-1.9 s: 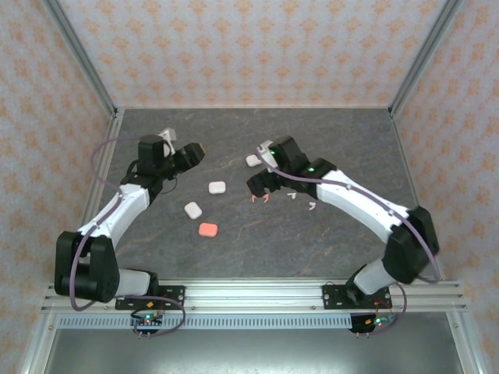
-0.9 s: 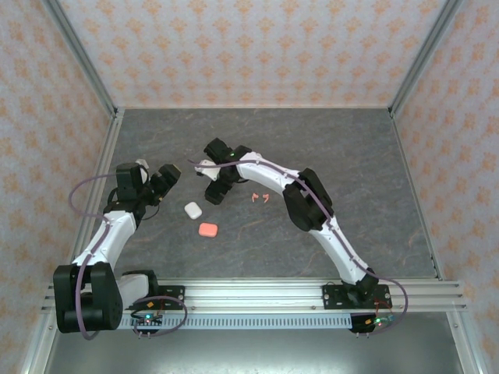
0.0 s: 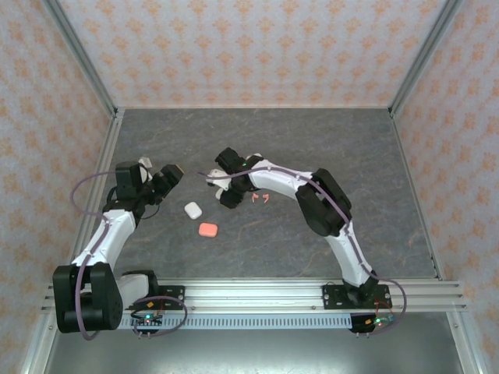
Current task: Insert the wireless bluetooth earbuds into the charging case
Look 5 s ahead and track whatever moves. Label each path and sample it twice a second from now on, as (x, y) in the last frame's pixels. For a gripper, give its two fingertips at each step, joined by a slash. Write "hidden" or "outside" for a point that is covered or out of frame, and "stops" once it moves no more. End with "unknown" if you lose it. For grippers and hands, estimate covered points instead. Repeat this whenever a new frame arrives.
white charging case: (223, 193) hidden (245, 180) hidden hidden (247, 179) (248, 175) (247, 173) (247, 174) (246, 178) (240, 183)
robot's left gripper: (169, 186)/(181, 173) (196, 169)/(206, 164) (228, 180)/(236, 183) (241, 185)/(245, 187) (244, 187)/(246, 188) (246, 182)/(248, 185) (246, 174)/(248, 178) (246, 173)/(248, 176) (246, 175)/(248, 179) (246, 178)/(248, 182) (237, 186)/(239, 190)
robot's right gripper: (226, 202)/(231, 194) (242, 186)/(247, 175) (250, 190)/(255, 177) (249, 194)/(253, 181) (248, 195)/(253, 181) (262, 193)/(280, 168) (260, 180)/(272, 166) (256, 176)/(268, 164) (255, 167)/(267, 155) (259, 166)/(273, 155) (276, 169)/(291, 166)

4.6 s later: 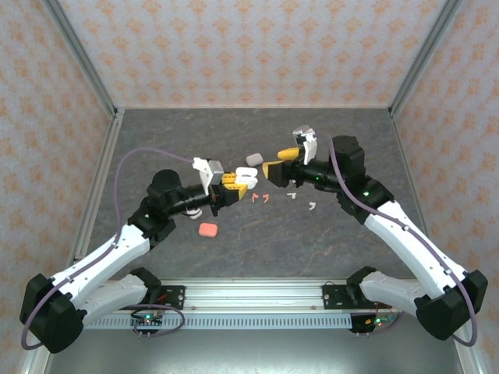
white charging case: (246, 178) (239, 184) (236, 185) (237, 185) (238, 185) (238, 185) (245, 186) (247, 187) (249, 187) stops
white earbud: hidden hidden (276, 179) (276, 179) (276, 179) hidden (282, 175) (271, 178) (259, 181) (253, 183) hidden
robot's left gripper: (244, 181)/(246, 185) (236, 186)/(239, 191) (234, 187)/(236, 192) (235, 188)/(237, 193) (235, 188)/(238, 193) (235, 187)/(238, 192) (243, 189)/(245, 193) (252, 188)/(254, 192) stops
robot's right gripper: (264, 165)/(278, 155) (276, 173)/(290, 171) (277, 168)/(289, 170) (276, 176)/(284, 177) (276, 177)/(280, 178) (278, 177)/(282, 177) (286, 171)/(290, 170) (267, 179)/(271, 177) (257, 179)/(261, 176) (251, 184)/(255, 181) (246, 184)/(258, 173)

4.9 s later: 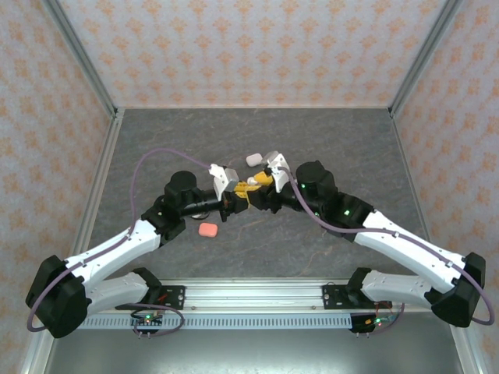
white charging case: (253, 187) (252, 186) (249, 187) (247, 186) (246, 187) (246, 188) (246, 187) (249, 181) (252, 175) stops
white earbud: hidden (256, 189) (253, 189) (251, 188) (250, 190) (249, 190) (250, 188) (253, 182) (256, 176) stops
white earbud: hidden (296, 182) hidden (296, 182) (296, 182) (296, 182) hidden hidden (263, 164) (260, 165) (257, 168)
robot's left gripper: (254, 191)/(256, 195) (249, 189)/(251, 193) (246, 190)/(248, 194) (244, 189)/(247, 194) (243, 191)/(246, 195) (243, 190)/(245, 195) (243, 190)/(245, 195) (246, 186)/(249, 189) (252, 177)/(255, 180) stops
robot's right gripper: (246, 188)/(255, 178) (278, 158)/(295, 152) (293, 177)/(307, 177) (292, 176)/(303, 176) (291, 180)/(302, 179) (292, 182)/(299, 181) (294, 181)/(299, 181) (286, 167)/(292, 166) (270, 163)/(275, 161) (261, 165)/(267, 163) (260, 167)/(265, 165)

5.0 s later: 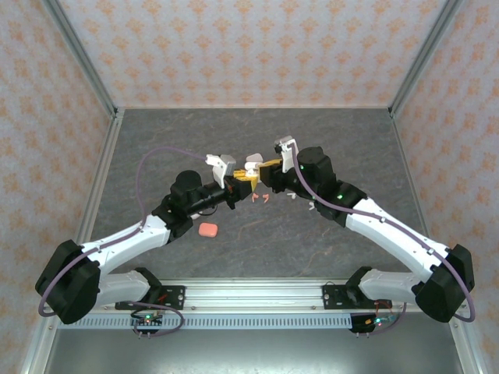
white charging case: (254, 173) (254, 173) (254, 172) (255, 174) (256, 176) (256, 178) (250, 175) (232, 163) (232, 158) (236, 163) (239, 166)
robot's left gripper: (253, 175)/(256, 178) (254, 176)/(257, 178) (254, 175)/(257, 177) (255, 176)/(258, 179) (257, 178)/(259, 182) (257, 180)/(260, 183) (252, 178)/(255, 181) (228, 167)/(232, 168) (233, 161)/(236, 160) (232, 166)/(240, 164) (215, 159)/(227, 157)
robot's right gripper: (260, 168)/(265, 165) (258, 170)/(264, 167) (256, 169)/(268, 165) (260, 166)/(278, 160) (250, 176)/(262, 169) (253, 174)/(265, 165) (265, 166)/(286, 161) (284, 162)/(309, 164) (284, 163)/(309, 167) (283, 166)/(308, 169) (276, 175)/(301, 177)

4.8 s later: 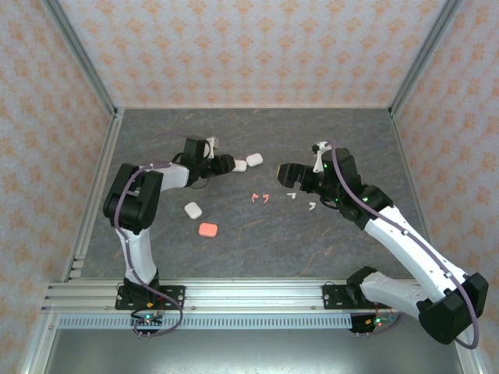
coral pink charging case: (208, 230) (208, 230) (208, 230) hidden hidden hidden hidden (249, 182) (258, 171) (257, 174) hidden
robot's left gripper: (223, 165)/(233, 163) (197, 160)/(214, 158) (150, 169)/(170, 158) (146, 179)/(165, 166) (146, 179)/(165, 166) (146, 179)/(165, 167) (159, 174)/(175, 164) (192, 158)/(205, 155) (227, 160)/(237, 165) (247, 168)/(256, 174) (255, 172)/(261, 177)
robot's right gripper: (282, 170)/(307, 173) (254, 198)/(280, 192) (210, 231)/(230, 210) (202, 240)/(215, 218) (204, 241)/(214, 224) (208, 238)/(214, 228) (230, 214)/(236, 205) (253, 183)/(261, 174) (259, 175)/(267, 165) (256, 178)/(263, 167) (255, 179)/(262, 168)

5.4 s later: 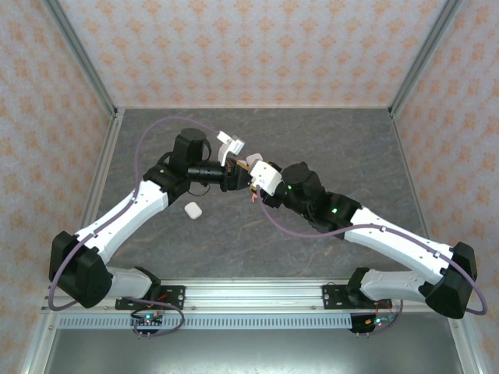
coral pink charging case: hidden (255, 176) (256, 183) (256, 183) (256, 182) (254, 181) (249, 186) (242, 193) stops
robot's left gripper: (256, 175)/(259, 178) (255, 177)/(257, 179) (254, 181)/(255, 185) (254, 183)/(256, 188) (254, 182)/(256, 187) (254, 182)/(256, 187) (247, 191)/(249, 195) (240, 195)/(242, 200) stops
robot's right gripper: (255, 179)/(262, 168) (256, 185)/(270, 165) (271, 189)/(292, 168) (264, 186)/(281, 168) (264, 182)/(282, 166) (265, 173)/(285, 158) (274, 172)/(288, 167) (253, 181)/(263, 178) (247, 192)/(256, 189) (249, 197)/(256, 194) (252, 198)/(256, 196)

